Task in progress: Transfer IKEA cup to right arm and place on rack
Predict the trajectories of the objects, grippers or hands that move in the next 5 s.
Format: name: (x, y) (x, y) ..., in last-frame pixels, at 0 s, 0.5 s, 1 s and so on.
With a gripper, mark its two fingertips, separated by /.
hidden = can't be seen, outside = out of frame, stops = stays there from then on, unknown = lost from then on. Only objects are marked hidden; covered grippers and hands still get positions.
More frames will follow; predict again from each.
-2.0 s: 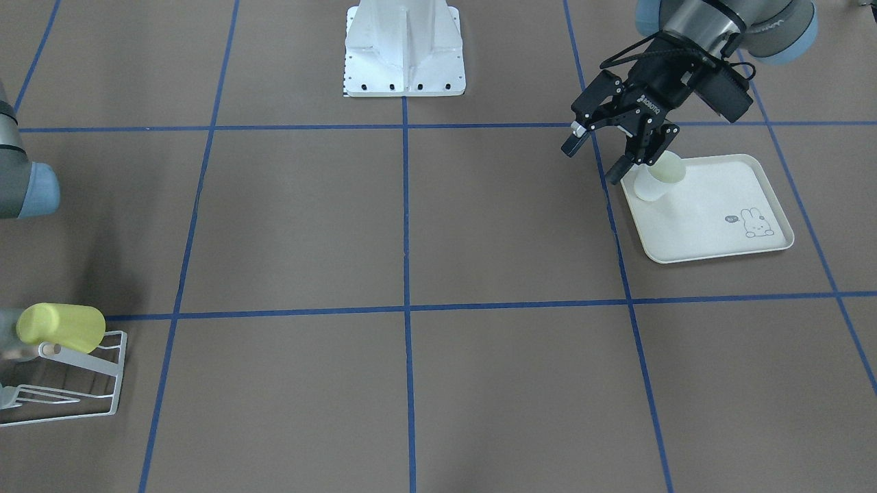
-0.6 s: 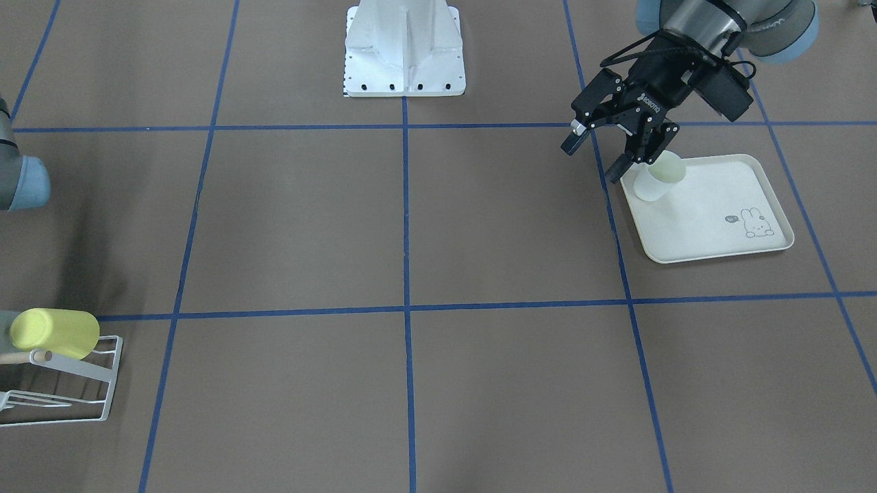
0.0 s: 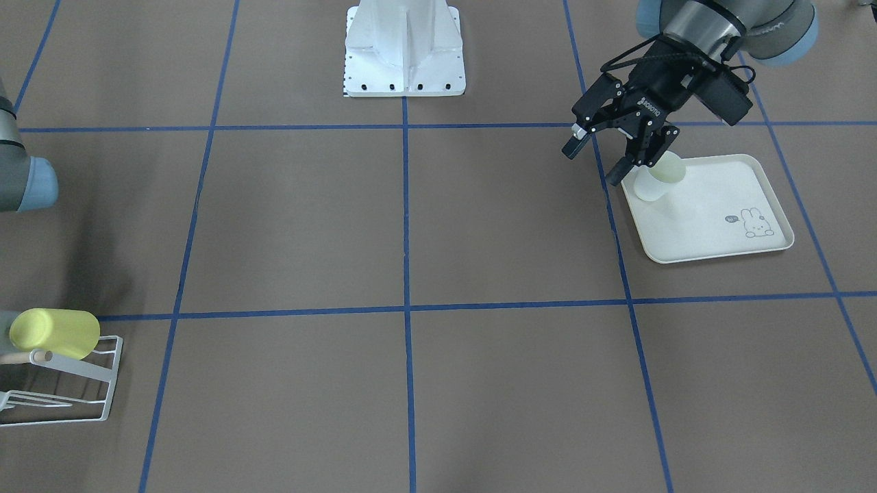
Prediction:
robot's left gripper: (608, 183)/(567, 157) (609, 185)/(569, 160) (611, 184)/(570, 160) (611, 184)/(570, 160) (610, 182)/(570, 157) (632, 172)/(591, 146) (692, 178)/(644, 158) (717, 185)/(666, 168) (725, 196)/(676, 182) (714, 194)/(667, 180) (714, 186)/(668, 173)

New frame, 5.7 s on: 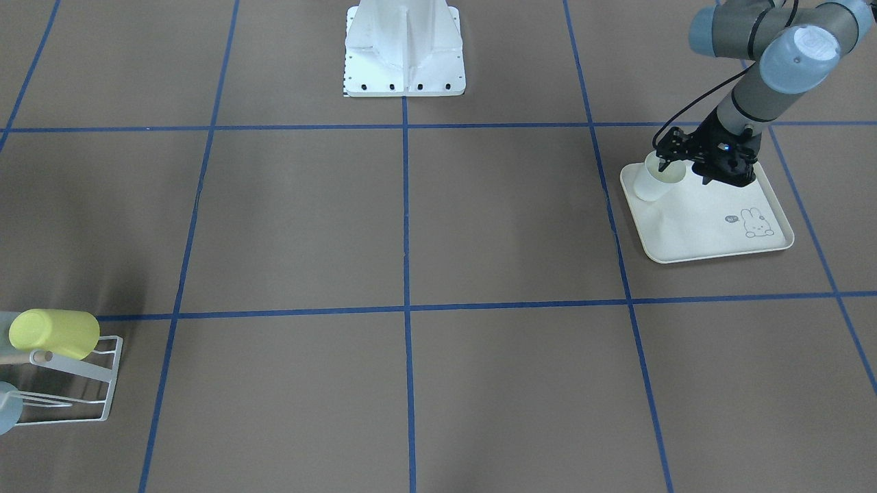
white cup: (659, 177) (657, 175) (661, 172) (675, 174) (661, 205) (647, 237) (597, 240) (547, 235) (508, 205) (475, 180) (445, 158)
robot's left gripper: (704, 181)/(661, 168) (689, 180)/(667, 173) (674, 175)/(673, 175) (708, 174)/(706, 174) (731, 204)/(730, 204) (672, 227)/(671, 227) (613, 241)/(612, 242) (545, 227)/(545, 227) (502, 202)/(502, 201) (464, 179)/(464, 179) (440, 161)/(441, 161)
robot's right gripper: outside outside outside outside outside (43, 250)/outside (145, 236)/(113, 258) (226, 208)/(208, 235) (282, 174)/(273, 208) (329, 165)/(319, 201) (339, 165)/(331, 201)

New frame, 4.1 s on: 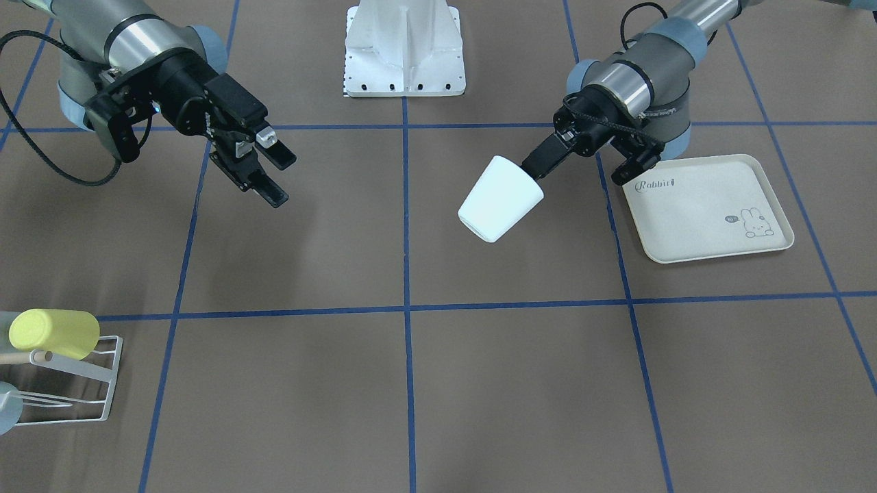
white cup: (500, 199) (468, 175) (444, 155) (435, 146) (417, 151) (399, 154) (384, 153) (375, 149) (367, 144) stops
robot's left gripper: (497, 198)/(498, 198) (455, 176)/(456, 175) (439, 157)/(440, 157) (429, 149)/(430, 148) (413, 155)/(413, 154) (395, 158)/(395, 157) (380, 158)/(380, 157) (371, 154)/(372, 153) (365, 150)/(366, 149) stops
robot's right gripper: (292, 168)/(284, 204) (334, 165)/(324, 202) (339, 163)/(332, 199) (336, 157)/(334, 195) (346, 154)/(344, 191) (350, 154)/(347, 189) stops

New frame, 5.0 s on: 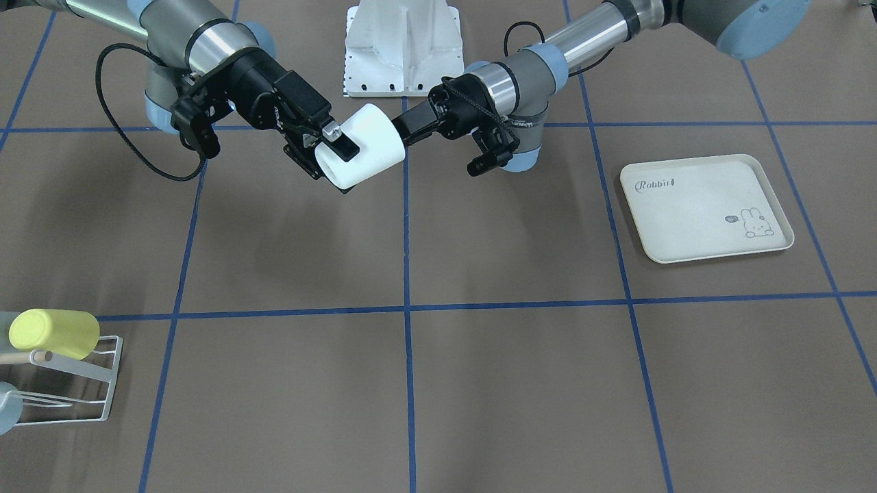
white cup: (360, 147) (360, 145) (361, 143) (356, 148) (306, 187) (257, 227) (199, 267) (128, 310) (56, 352) (0, 387) (0, 397)
robot's left gripper: (359, 151)/(360, 150) (359, 151)/(359, 150) (357, 150)/(358, 148) (358, 154)/(367, 140) (363, 156)/(378, 134) (366, 159)/(381, 138) (382, 173)/(395, 148) (426, 204)/(422, 170) (463, 187)/(436, 150) (508, 176)/(472, 141) (514, 174)/(478, 140)
robot's right gripper: (355, 158)/(352, 189) (356, 160)/(353, 189) (356, 160)/(354, 188) (355, 165)/(354, 188) (341, 170)/(341, 195) (275, 214)/(279, 237) (172, 303)/(168, 318) (83, 374)/(50, 377) outside outside outside

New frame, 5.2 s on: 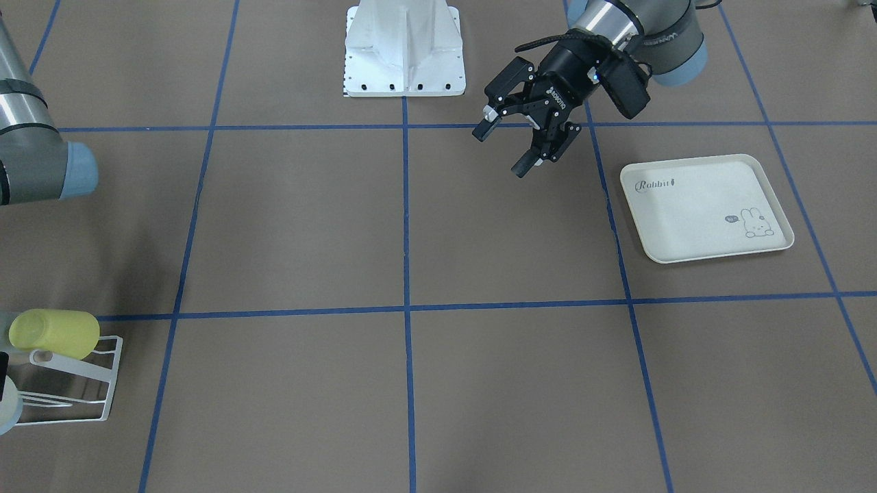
white cup: (0, 401) (0, 398) (0, 396) (0, 397) (0, 399) (0, 401) (0, 401) (9, 397) (33, 399) stops
robot's left gripper: (514, 174)/(478, 140) (515, 175)/(479, 141) (517, 176)/(481, 143) (518, 176)/(482, 143) (519, 177)/(484, 144) (523, 177)/(488, 145) (525, 177)/(489, 146) (526, 178)/(491, 147) (527, 178)/(492, 147) (526, 177)/(491, 146) (537, 167)/(502, 134)
robot's right gripper: outside outside outside outside outside outside outside outside outside (9, 421)/outside outside

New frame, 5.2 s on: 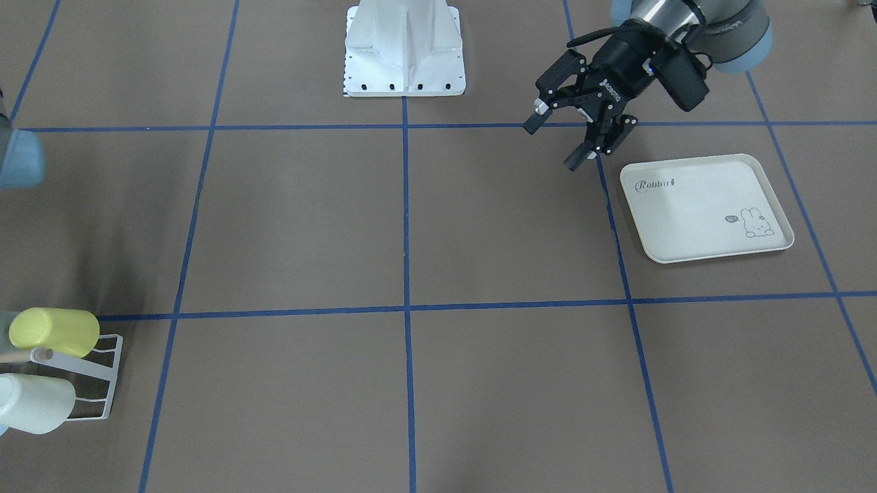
robot's left gripper: (566, 168)/(528, 134) (665, 181)/(618, 151) (779, 192)/(719, 170) (859, 200)/(793, 180) outside/(826, 185) outside/(836, 201) outside outside outside stops

